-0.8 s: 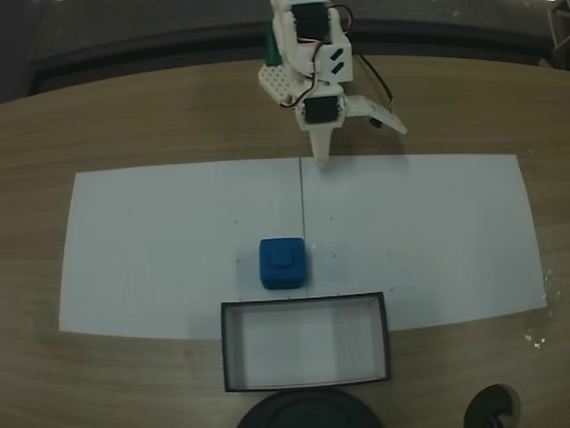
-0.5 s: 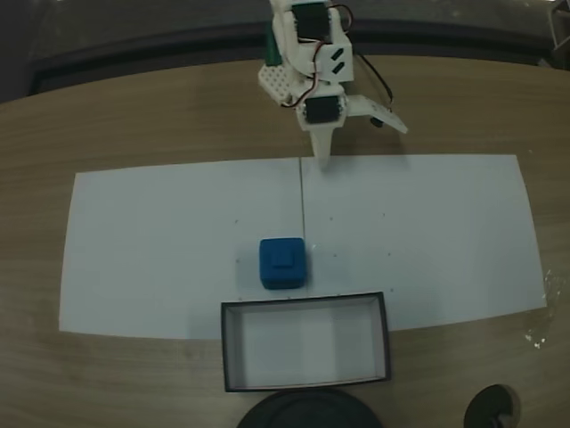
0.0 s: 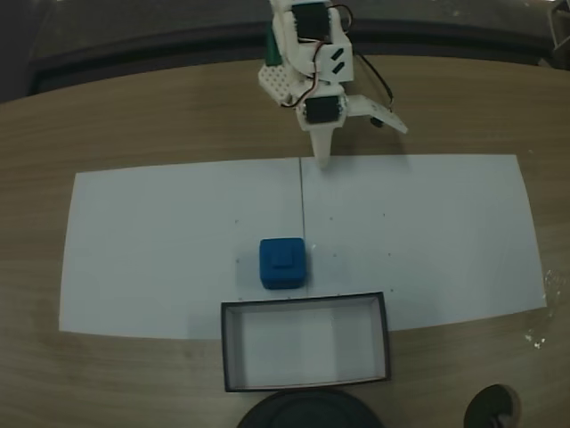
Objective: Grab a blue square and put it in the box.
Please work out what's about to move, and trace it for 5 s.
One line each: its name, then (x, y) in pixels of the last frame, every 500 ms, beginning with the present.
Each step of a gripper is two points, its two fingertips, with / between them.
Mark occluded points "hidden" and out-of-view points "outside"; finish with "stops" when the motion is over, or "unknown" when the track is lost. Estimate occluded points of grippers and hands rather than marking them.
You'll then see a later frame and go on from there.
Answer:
blue square block: (282, 263) (282, 263) (282, 263) (282, 265) (282, 267) (285, 272) (298, 294) (311, 316) (312, 341) stops
white robot gripper: (322, 168)/(322, 165) (317, 184)/(317, 179) (309, 213)/(309, 201) (296, 281)/(293, 245) (296, 286)/(293, 251) (298, 289)/(295, 257) (313, 311)/(309, 277) (329, 333)/(324, 297) (327, 341)/(323, 304) outside outside

